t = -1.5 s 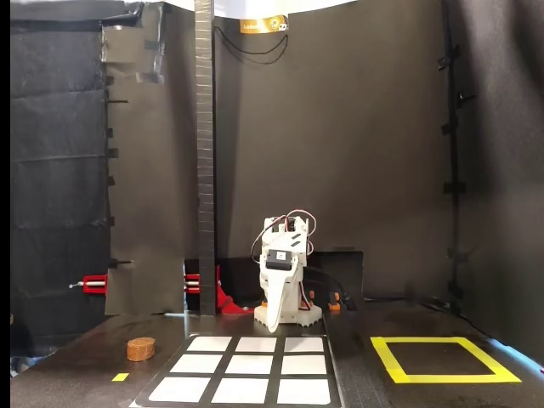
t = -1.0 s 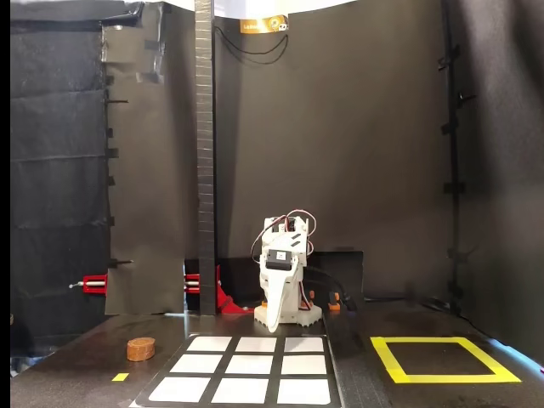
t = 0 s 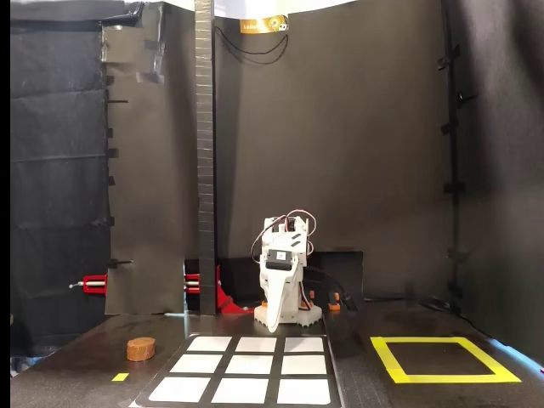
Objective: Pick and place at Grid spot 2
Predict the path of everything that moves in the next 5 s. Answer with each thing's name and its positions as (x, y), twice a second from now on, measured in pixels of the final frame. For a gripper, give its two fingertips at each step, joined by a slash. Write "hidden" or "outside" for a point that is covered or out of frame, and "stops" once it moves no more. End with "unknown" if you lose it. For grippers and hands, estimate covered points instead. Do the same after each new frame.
brown wooden cylinder: (141, 349) (141, 349) (141, 349) (141, 349) (141, 349) (141, 349) (141, 349) (141, 349) (144, 345) (157, 326) (170, 307)
gripper: (260, 316)/(260, 316) (247, 309)/(247, 309) (234, 296)/(234, 296) (223, 301)/(223, 301) (150, 292)/(150, 292) (121, 290)/(121, 290) (122, 301)/(137, 312) (118, 336)/(134, 351) (117, 361)/(133, 379) (116, 361)/(125, 371) (143, 299)/(153, 304)

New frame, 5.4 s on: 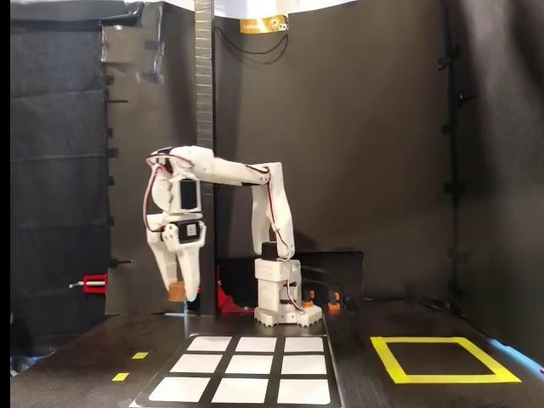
brown wooden cylinder: (181, 292) (232, 284) (248, 312) (245, 359) (244, 381) stops
gripper: (162, 301)/(170, 308) (228, 291)/(228, 296) (229, 308)/(222, 313) (228, 380)/(220, 398) (224, 396)/outside (224, 394)/outside (227, 324)/(215, 341) (235, 306)/(232, 307) (249, 294)/(249, 294) (264, 302)/(264, 302) (267, 315)/(267, 315)

